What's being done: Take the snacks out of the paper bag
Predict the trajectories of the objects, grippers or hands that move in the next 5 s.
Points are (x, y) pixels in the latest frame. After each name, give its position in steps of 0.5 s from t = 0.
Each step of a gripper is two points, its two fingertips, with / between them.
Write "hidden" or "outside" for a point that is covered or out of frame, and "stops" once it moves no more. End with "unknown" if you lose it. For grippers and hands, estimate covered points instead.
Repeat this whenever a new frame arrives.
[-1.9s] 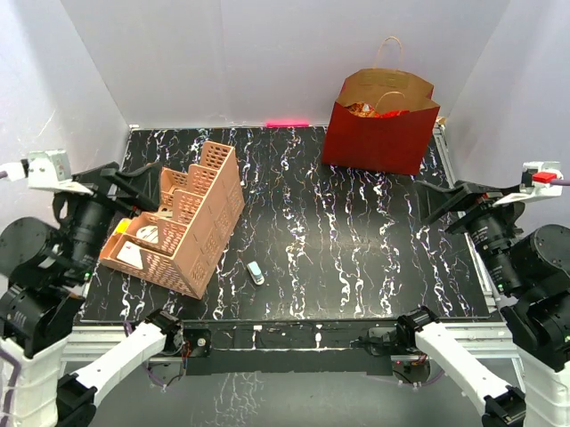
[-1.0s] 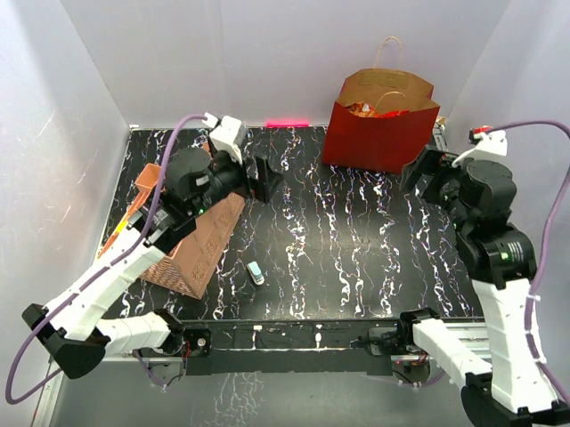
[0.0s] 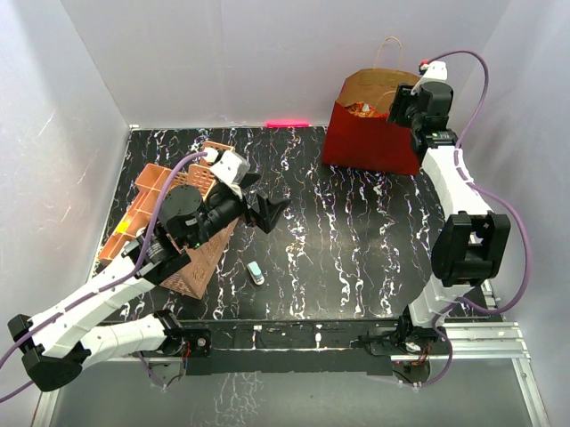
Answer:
red paper bag: (380, 123) (371, 132) (334, 187) (324, 203) (324, 203) (324, 203) (315, 194) (301, 179) (309, 191) (297, 181) (297, 199)
red cookie packet: (376, 116) (370, 120) (338, 184) (330, 202) (330, 202) (330, 202) (324, 197) (312, 184) (315, 196) (311, 189) (305, 208)
small silver snack packet: hidden hidden hidden hidden hidden hidden hidden hidden hidden (296, 159) (296, 174)
purple candy packet: hidden hidden (311, 181) (311, 181) (311, 181) (311, 181) (310, 176) (304, 161) (315, 168) (314, 166) hidden
robot's left gripper: (261, 176)/(289, 198) (262, 176)/(291, 197) (258, 183)/(289, 192) (261, 187)/(293, 186) (271, 178)/(296, 171) (283, 164)/(299, 161) (286, 147)/(286, 147) (276, 111)/(276, 111) (298, 133)/(298, 133) (296, 95)/(296, 95) (295, 124)/(295, 124)
robot's right gripper: (391, 107)/(406, 109) (372, 124)/(372, 124) (287, 164)/(296, 162) (338, 170)/(368, 165) (365, 172)/(403, 177) (383, 158)/(392, 160) (374, 159)/(375, 159) (351, 172)/(351, 173) (350, 221)/(351, 221) (343, 210)/(343, 211) (335, 226)/(337, 227)

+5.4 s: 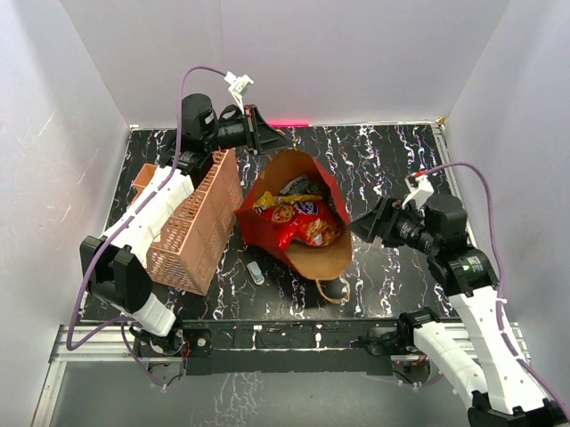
red paper bag: (297, 214) (292, 222) (290, 226) (289, 228) (289, 229) (288, 231) (283, 229) (279, 225) (286, 219) (288, 207) (289, 205)
red cookie packet: (301, 223) (295, 233) (292, 237) (290, 239) (289, 240) (289, 241) (280, 238) (274, 228) (288, 198) (363, 169) (397, 157)
small silver snack packet: (297, 186) hidden hidden hidden hidden hidden hidden hidden hidden (293, 201) (291, 200)
robot's left gripper: (292, 141)/(292, 141) (292, 147)/(292, 147) (291, 149)/(291, 149) (290, 149)/(290, 149) (290, 150)/(290, 150) (287, 154)/(287, 154) (283, 154)/(283, 154) (282, 151)/(282, 151) (279, 144)/(279, 144) stops
robot's right gripper: (349, 225)/(367, 227) (343, 216)/(360, 202) (279, 242)/(288, 221) (284, 249)/(287, 224) (286, 247)/(289, 221) (281, 236)/(282, 235) (281, 229)/(281, 228) (275, 203)/(275, 202) (292, 165)/(293, 165) (381, 132)/(382, 132) (403, 105)/(404, 105)

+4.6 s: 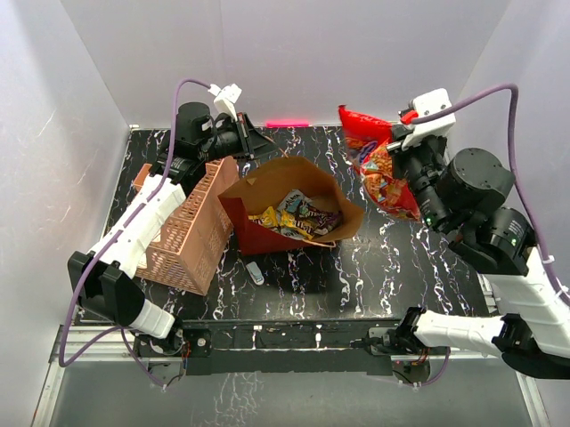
red paper bag: (289, 205) (289, 205) (290, 205) (290, 207) (291, 208) (292, 211) (293, 212) (292, 211) (293, 214) (307, 224) (304, 227)
red cookie packet: (381, 164) (402, 155) (422, 147) (420, 127) (421, 127) (422, 127) (417, 138) (407, 172) (404, 192) stops
robot's left gripper: (277, 146)/(277, 146) (277, 146)/(277, 146) (277, 148)/(277, 148) (279, 153)/(279, 153) (280, 161)/(280, 161) (281, 167)/(281, 167) (281, 166)/(281, 166) (281, 164)/(281, 164) (286, 177)/(286, 177) (304, 186)/(304, 186) (306, 184)/(306, 184)
robot's right gripper: (393, 128)/(394, 128) (409, 97)/(410, 97) (462, 135)/(463, 135) (415, 159)/(432, 162) (390, 147)/(405, 166) (393, 129)/(397, 150) (397, 151)/(397, 151) (397, 194)/(398, 195) (401, 205)/(422, 218) (366, 177)/(387, 175) (328, 213)/(335, 203)

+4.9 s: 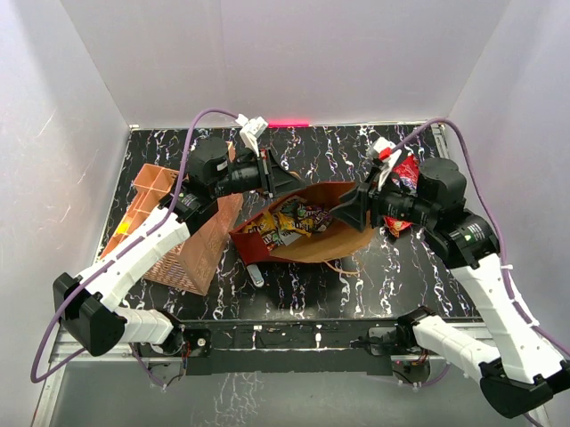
red paper bag: (305, 225) (298, 238) (298, 240) (298, 243) (296, 262) (295, 264) (294, 260) (293, 256) (294, 252) (296, 248) (297, 244)
small silver snack packet: (292, 208) hidden hidden hidden hidden hidden hidden hidden hidden hidden (330, 228)
purple candy packet: (315, 217) hidden hidden hidden hidden hidden hidden hidden hidden hidden (319, 240)
robot's left gripper: (306, 184)/(306, 184) (309, 178)/(309, 178) (311, 186)/(311, 186) (310, 203)/(310, 203) (316, 205)/(316, 205) (315, 204)/(315, 204) (315, 202)/(315, 202) (310, 198)/(310, 198) (308, 195)/(308, 195) (303, 192)/(303, 192) (299, 190)/(299, 190)
robot's right gripper: (331, 211)/(339, 200) (288, 265)/(295, 257) (273, 290)/(280, 280) (302, 259)/(309, 246) (306, 245)/(310, 233) (300, 237)/(303, 223) (300, 229)/(301, 219) (297, 235)/(297, 229) (294, 233)/(294, 232) (303, 243)/(303, 242) (344, 228)/(344, 227)

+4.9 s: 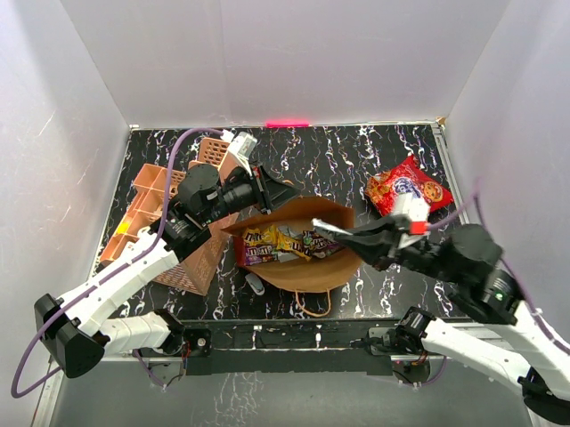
small silver snack packet: (330, 228) hidden hidden hidden hidden hidden hidden hidden hidden (412, 180) (412, 180)
robot's left gripper: (300, 189)/(300, 189) (298, 189)/(298, 189) (297, 190)/(297, 190) (295, 190)/(295, 190) (296, 193)/(296, 193) (298, 195)/(298, 195) (298, 195)/(298, 195) (298, 173)/(298, 173) (306, 181)/(306, 181) (310, 185)/(310, 185) (309, 189)/(309, 189)
robot's right gripper: (334, 235)/(335, 234) (391, 165)/(392, 165) (405, 156)/(406, 156) (418, 175)/(419, 175) (399, 178)/(400, 178) (395, 180)/(411, 181) (358, 200)/(376, 198) (352, 197)/(365, 188) (330, 225)/(335, 210) (276, 284)/(280, 267) (304, 272)/(304, 258)

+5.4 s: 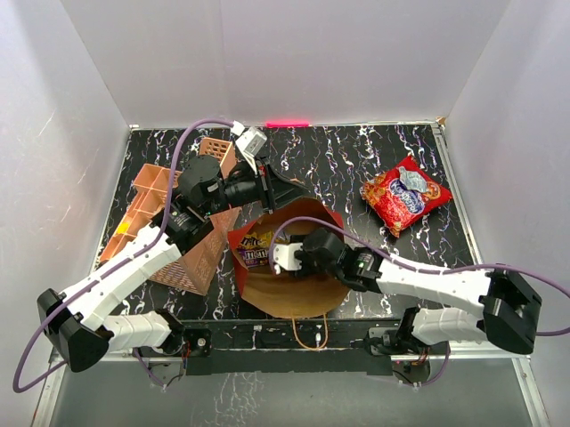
red paper bag: (291, 258) (292, 255) (293, 253) (292, 254) (292, 249) (293, 246) (293, 248) (293, 253) (292, 255) (290, 253) (288, 250)
purple candy packet: hidden hidden hidden (289, 236) (325, 218) (358, 175) hidden (395, 250) stops
robot's left gripper: (308, 190)/(308, 190) (308, 191)/(308, 191) (305, 193)/(305, 193) (302, 190)/(302, 190) (299, 189)/(299, 189) (297, 188)/(297, 188) (297, 188)/(297, 188) (297, 189)/(297, 189) (297, 191)/(297, 191) (295, 191)/(295, 191) (299, 169)/(299, 169)
robot's right gripper: (303, 256)/(304, 240) (302, 251)/(304, 231) (296, 243)/(296, 242) (296, 248)/(296, 247) (322, 233)/(322, 232) (378, 165)/(379, 165) (382, 217)/(383, 217) (405, 235)/(405, 236) (420, 225)/(429, 245) (370, 199)/(388, 202) (344, 197)/(361, 190)

